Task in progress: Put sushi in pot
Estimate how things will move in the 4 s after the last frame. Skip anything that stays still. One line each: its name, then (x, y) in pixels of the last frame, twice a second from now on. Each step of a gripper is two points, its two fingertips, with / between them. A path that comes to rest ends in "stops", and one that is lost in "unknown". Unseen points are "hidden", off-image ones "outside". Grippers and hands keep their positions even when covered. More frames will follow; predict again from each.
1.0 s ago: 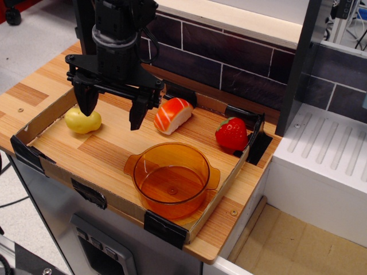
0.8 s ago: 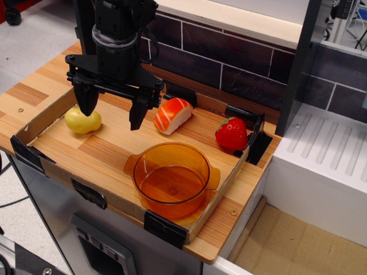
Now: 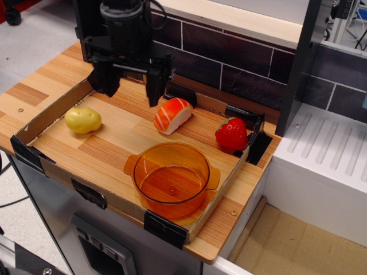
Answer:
orange and white salmon sushi: (173, 116) (173, 116) (173, 116) (171, 112) (169, 105) (165, 105) (171, 151) (172, 178) (171, 184)
black robot gripper: (111, 97)/(153, 107) (129, 102)/(169, 113) (150, 114)/(187, 127) (153, 115)/(185, 127) (157, 108)/(183, 117) (152, 111)/(182, 121) (160, 157)/(189, 168) (158, 166)/(191, 185) (154, 167)/(194, 193)

